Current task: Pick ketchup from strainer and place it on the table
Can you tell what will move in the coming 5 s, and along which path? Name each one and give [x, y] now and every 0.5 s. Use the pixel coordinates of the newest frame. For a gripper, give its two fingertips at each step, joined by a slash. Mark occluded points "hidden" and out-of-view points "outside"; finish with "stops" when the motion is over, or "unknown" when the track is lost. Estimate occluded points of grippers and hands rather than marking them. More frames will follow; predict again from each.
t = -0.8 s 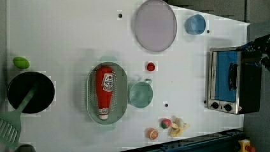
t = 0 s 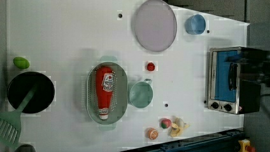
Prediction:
red ketchup bottle: [105, 89] [105, 89] [105, 89] [105, 89] [105, 88] [105, 86] [111, 86] [124, 82] [157, 58] [197, 47] [208, 49]
black robot gripper: [226, 58]/[231, 61] [149, 87]/[153, 88] [101, 108]/[107, 110] [97, 102]/[107, 104] [97, 97]/[109, 98] [97, 91]/[110, 92] [103, 88]/[116, 89] [114, 82]/[129, 84] [147, 57]/[162, 60] [190, 45]/[203, 47] [201, 47]/[213, 49]

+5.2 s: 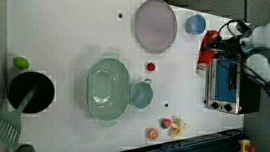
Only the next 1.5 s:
red ketchup bottle: [208, 50] [190, 60] [179, 70] [169, 78]
black robot gripper: [201, 49]/[213, 51] [186, 57]/[197, 58] [180, 62]/[190, 63] [174, 67]/[183, 67]

